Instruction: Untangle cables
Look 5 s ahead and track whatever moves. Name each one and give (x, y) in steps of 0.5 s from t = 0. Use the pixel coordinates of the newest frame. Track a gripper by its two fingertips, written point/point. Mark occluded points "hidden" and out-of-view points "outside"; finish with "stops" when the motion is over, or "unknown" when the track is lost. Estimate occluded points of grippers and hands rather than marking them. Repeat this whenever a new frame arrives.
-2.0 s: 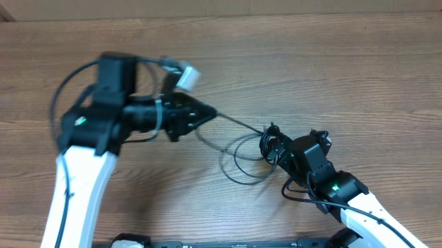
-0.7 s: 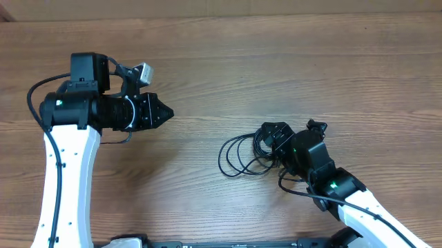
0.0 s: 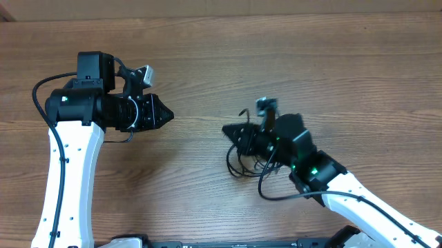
long black cable: (254, 152) (250, 154) (257, 153) (258, 154) (260, 158) (261, 158) (265, 161) (266, 162) (257, 162) (213, 150) (214, 157)
short black cable: (258, 148) (256, 149) (260, 148) (260, 148) (260, 148) (260, 148) (260, 148) (260, 148) (249, 148) (206, 136) (208, 141)
robot's left gripper: (169, 116)/(172, 115) (159, 117)/(174, 113) (157, 115)/(175, 111) (156, 113)/(176, 108) (156, 114)/(176, 108) (156, 116)/(177, 110) (155, 119)/(178, 112) (155, 117)/(178, 110) (154, 116)/(178, 109) (168, 120)/(193, 121) (193, 120)/(207, 125)
robot's right gripper: (226, 130)/(226, 130) (224, 157)/(252, 156) (271, 156)/(299, 174) (278, 172)/(305, 195) (255, 181)/(283, 206) (247, 148)/(256, 187) (265, 116)/(273, 150) (241, 131)/(266, 136) (254, 151)/(254, 151) (221, 124)/(222, 124) (211, 126)/(211, 126)

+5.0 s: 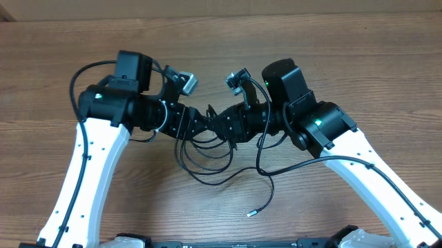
long black cable: (214, 157) (231, 145) (207, 148) (187, 147) (220, 135) (239, 133) (249, 136) (255, 138) (253, 138) stops
short black cable: (208, 141) (222, 121) (208, 123) (180, 129) (218, 121) (242, 120) (257, 124) (265, 126) (261, 125) (258, 125) (257, 126)
robot's left gripper: (193, 120)/(207, 125) (203, 125)/(203, 125) (182, 128)/(183, 128) (172, 114)/(172, 114) (218, 95)/(218, 95) (257, 94)/(258, 94) (227, 74)/(227, 74) (180, 87)/(183, 88) (184, 96)/(202, 96) (215, 102)/(236, 110) (238, 97)/(239, 97)
robot's right gripper: (211, 126)/(211, 126) (227, 108)/(227, 108) (282, 86)/(282, 86) (310, 101)/(332, 113) (265, 111)/(286, 116) (234, 105)/(253, 106) (252, 111)/(281, 120) (265, 110)/(298, 119) (255, 110)/(287, 115) stops

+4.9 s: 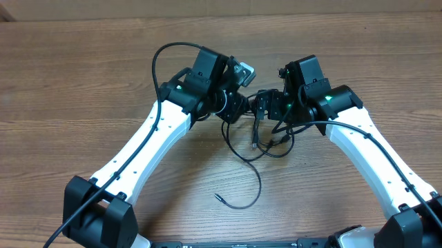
long black cable: (250, 138) (247, 142) (248, 142) (249, 142) (249, 142) (249, 142) (249, 142) (249, 142) (250, 141) (249, 139) (227, 142)
short black cable: (258, 125) (253, 127) (255, 127) (257, 127) (257, 127) (257, 127) (257, 127) (257, 127) (257, 127) (257, 125) (229, 113)
robot's left gripper: (237, 99)/(247, 106) (233, 81)/(240, 84) (216, 96)/(232, 103) (210, 88)/(238, 109) (160, 117)/(197, 137) (167, 112)/(201, 113) (214, 104)/(240, 120) (228, 101)/(248, 114) (235, 91)/(254, 103) (248, 94)/(248, 94) (216, 80)/(217, 80)
robot's right gripper: (254, 109)/(285, 113) (250, 112)/(281, 116) (253, 111)/(284, 115) (254, 110)/(286, 114) (255, 110)/(287, 114) (255, 108)/(286, 113) (255, 108)/(286, 113) (255, 108)/(286, 113) (255, 109)/(286, 114) (253, 115)/(285, 120) (249, 119)/(279, 124)

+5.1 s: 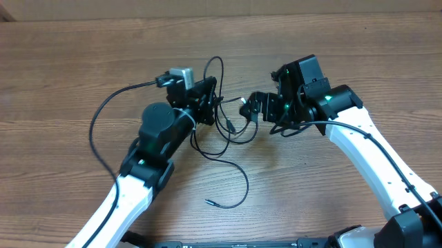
long black cable: (221, 143) (215, 146) (218, 149) (227, 161) (226, 162) (225, 164) (248, 138) (242, 134) (232, 136) (224, 137) (222, 140)
short black cable: (222, 110) (210, 112) (217, 117) (229, 129) (226, 129) (222, 131) (239, 114) (237, 129) (233, 134) (229, 127) (229, 125)
robot's left gripper: (214, 79)/(214, 79) (204, 83)/(204, 83) (219, 95)/(219, 95) (221, 102)/(221, 102) (220, 101)/(220, 101) (220, 100)/(220, 100) (201, 127)/(201, 127) (197, 133)/(197, 133) (193, 97)/(193, 97) (216, 92)/(216, 92) (226, 95)/(226, 95)
robot's right gripper: (242, 113)/(271, 119) (221, 108)/(251, 109) (227, 106)/(251, 107) (230, 113)/(241, 122) (230, 114)/(240, 124) (227, 124)/(227, 125) (265, 87)/(265, 87) (314, 62)/(314, 62) (317, 88)/(323, 93) (262, 101)/(283, 103) (231, 103)/(256, 105)

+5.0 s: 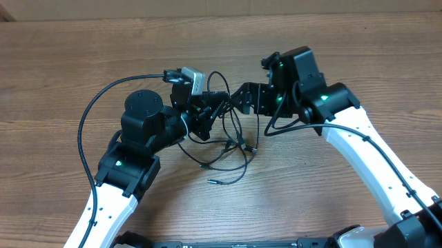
long black cable: (222, 140) (225, 142) (231, 135) (228, 120) (228, 120) (228, 120) (228, 120) (228, 120) (233, 120) stops
short black cable: (229, 125) (222, 122) (203, 113) (173, 112) (173, 113) (173, 112) (173, 110) (175, 113) (278, 48) (409, 78) hidden
robot's left gripper: (226, 95)/(226, 95) (218, 82)/(218, 83) (124, 70)/(124, 70) (121, 73)/(121, 73) (123, 74)/(123, 74) (122, 73)/(122, 73) (129, 76)/(129, 76) (136, 105)/(136, 91) (141, 137)/(148, 108) (142, 141)/(152, 111) (154, 142)/(170, 115)
robot's right gripper: (231, 103)/(256, 105) (222, 113)/(249, 123) (272, 113)/(300, 127) (268, 115)/(292, 122) (238, 141)/(258, 136) (198, 137)/(214, 116) (169, 126)/(176, 108) (188, 110)/(188, 110) outside outside outside

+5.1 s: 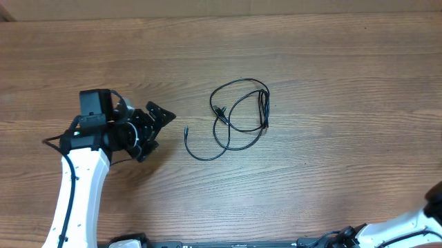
long black cable: (235, 120) (235, 120) (235, 120) (235, 120) (234, 120) (232, 120) (208, 126) (191, 133) stops
robot's left gripper: (158, 142)/(174, 116) (170, 141)/(191, 118) (169, 141)/(191, 119) (168, 141)/(190, 119) (165, 146)/(188, 124) (157, 149)/(182, 126) stops
robot's right gripper: outside outside outside outside (304, 75)/(327, 88) (256, 103)/(277, 103) (233, 109)/(233, 109) (225, 110)/(249, 110) (229, 125)/(243, 122) (221, 135)/(232, 129) (221, 127)/(225, 124)

